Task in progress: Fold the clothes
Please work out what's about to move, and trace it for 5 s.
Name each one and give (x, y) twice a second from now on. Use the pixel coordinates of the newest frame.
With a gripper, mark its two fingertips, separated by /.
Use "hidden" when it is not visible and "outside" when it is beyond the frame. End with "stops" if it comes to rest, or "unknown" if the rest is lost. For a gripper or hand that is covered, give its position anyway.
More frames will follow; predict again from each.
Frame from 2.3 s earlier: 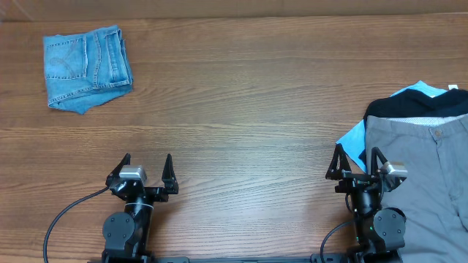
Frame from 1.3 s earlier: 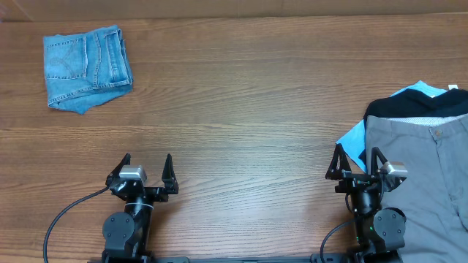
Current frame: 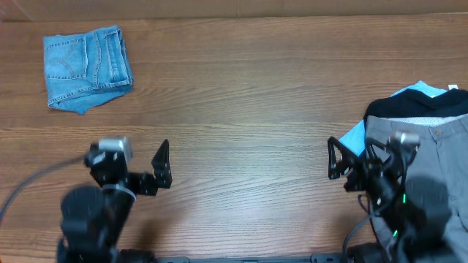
gray shorts: (435, 190) (435, 190) (435, 190) (435, 190) (435, 190) (435, 189) (434, 189) (423, 158) (355, 125) (300, 129) (274, 130)
robot's left gripper: (122, 137)/(166, 140) (138, 125)/(179, 125) (145, 131)/(184, 131) (146, 130)/(185, 130) (148, 131)/(186, 130) (148, 133)/(186, 132) (148, 134)/(186, 133) (146, 135)/(185, 134) (81, 105)/(135, 98) (82, 91)/(138, 87) (171, 103)/(200, 108)
robot's right gripper: (330, 137)/(365, 138) (330, 105)/(367, 118) (365, 120)/(386, 135) (362, 125)/(379, 137) (366, 128)/(380, 138) (363, 130)/(375, 134) (377, 137)/(377, 137) (419, 74)/(419, 74) (223, 79)/(251, 68) (261, 68)/(303, 69) (320, 78)/(363, 87)

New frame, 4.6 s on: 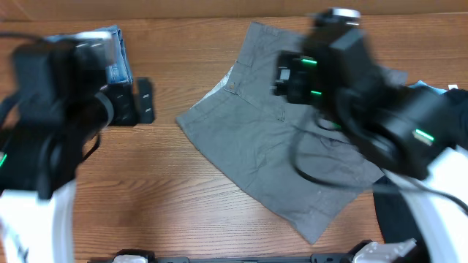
gray shorts: (289, 129) (270, 130) (252, 131) (233, 132) (218, 133) (219, 132) (231, 128) (239, 127) stops
robot's left gripper: (104, 88)/(154, 88) (173, 107)/(202, 112) (176, 122)/(193, 125) (121, 138)/(122, 138) (98, 122)/(121, 111) (90, 112)/(115, 101) (91, 115)/(117, 104) (74, 132)/(110, 113) (117, 174)/(135, 162) (135, 173)/(141, 168) (141, 169)/(141, 169)
robot's right gripper: (283, 64)/(325, 68) (320, 83)/(363, 91) (324, 100)/(367, 107) (306, 108)/(347, 116) (293, 142)/(318, 145) (291, 170)/(301, 171) (327, 134)/(341, 139) (331, 125)/(350, 134) (327, 150)/(350, 159) (312, 180)/(333, 190) (298, 209)/(315, 220)

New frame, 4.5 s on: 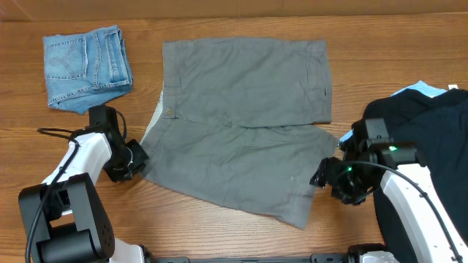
gray shorts: (239, 127) (239, 127) (239, 127) (240, 125) (236, 125) (234, 135) (233, 131) (231, 131) (228, 136) (224, 143) (221, 150)
robot's left gripper: (136, 172)/(141, 169) (141, 169)/(141, 169) (141, 170)/(141, 170) (135, 169)/(136, 169) (113, 169)/(113, 169) (106, 136)/(106, 136) (133, 121)/(135, 119) (114, 146)/(135, 133) (134, 167)/(144, 162) (130, 170)/(130, 170) (116, 170)/(129, 161)
robot's right gripper: (311, 183)/(332, 193) (296, 210)/(313, 221) (292, 223)/(297, 227) (313, 197)/(313, 197) (341, 165)/(341, 165) (319, 99)/(319, 99) (309, 80)/(310, 81) (323, 99)/(354, 116) (305, 141)/(323, 149) (319, 166)/(322, 167) (305, 105)/(327, 113)

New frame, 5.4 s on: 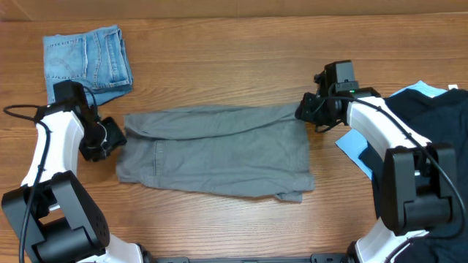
gray shorts: (221, 150) (222, 148) (222, 146) (221, 146) (221, 146) (223, 147) (228, 149) (228, 150) (218, 146) (220, 148) (230, 155)
robot's left gripper: (111, 152)/(124, 143) (121, 126)/(137, 119) (118, 113)/(137, 109) (126, 127)/(137, 124) (105, 131)/(131, 118) (116, 154)/(146, 139) (139, 139)/(153, 133) (153, 147)/(153, 147) (157, 106)/(157, 106) (237, 144)/(243, 144) (229, 143)/(251, 143)
robot's right gripper: (300, 113)/(302, 114) (303, 96)/(303, 96) (303, 99)/(303, 99) (305, 106)/(326, 114) (291, 141)/(305, 145) (300, 162)/(300, 162) (302, 163)/(302, 163) (311, 161)/(311, 161) (317, 134)/(317, 134) (317, 134)/(317, 134) (311, 135)/(315, 136)

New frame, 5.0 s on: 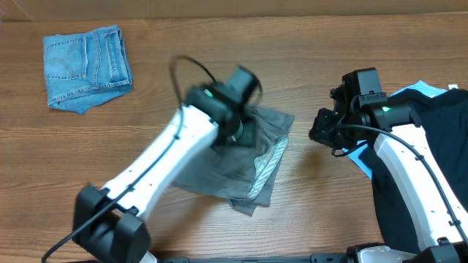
gray shorts: (230, 155) (230, 155) (230, 155) (230, 155) (230, 155) (231, 156) (189, 106) (137, 68) (99, 63) stops
robot's left gripper: (229, 143)/(251, 143) (191, 135)/(191, 135) (191, 172)/(195, 172) (185, 134)/(210, 133) (175, 128)/(203, 126) (206, 141)/(214, 142) (191, 106)/(191, 106) (64, 39)/(66, 37) (25, 74)/(45, 50) (97, 42)/(131, 40) (111, 101)/(162, 108)
robot's right gripper: (311, 135)/(315, 136) (251, 141)/(252, 141) (298, 153)/(299, 153) (252, 168)/(255, 168) (250, 197)/(253, 197) (250, 197)/(253, 198) (261, 165)/(263, 165) (267, 152)/(270, 152) (267, 152)/(269, 152) (288, 120)/(298, 120) (364, 114)/(421, 107)

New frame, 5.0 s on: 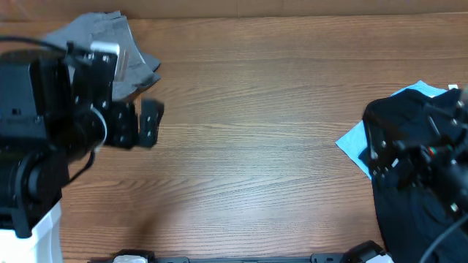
robot's left gripper: (111, 101)/(162, 108) (101, 117)/(153, 120) (101, 116)/(153, 120) (100, 116)/(153, 120) (100, 116)/(153, 120) (100, 116)/(153, 120) (100, 116)/(153, 120) (100, 116)/(153, 120) (89, 86)/(146, 91) (105, 132)/(156, 140) (123, 147)/(167, 152)
robot's right gripper: (364, 114)/(421, 107) (364, 144)/(420, 136) (377, 151)/(435, 146) (374, 120)/(427, 121) (338, 148)/(379, 146) (317, 153)/(354, 148) stops

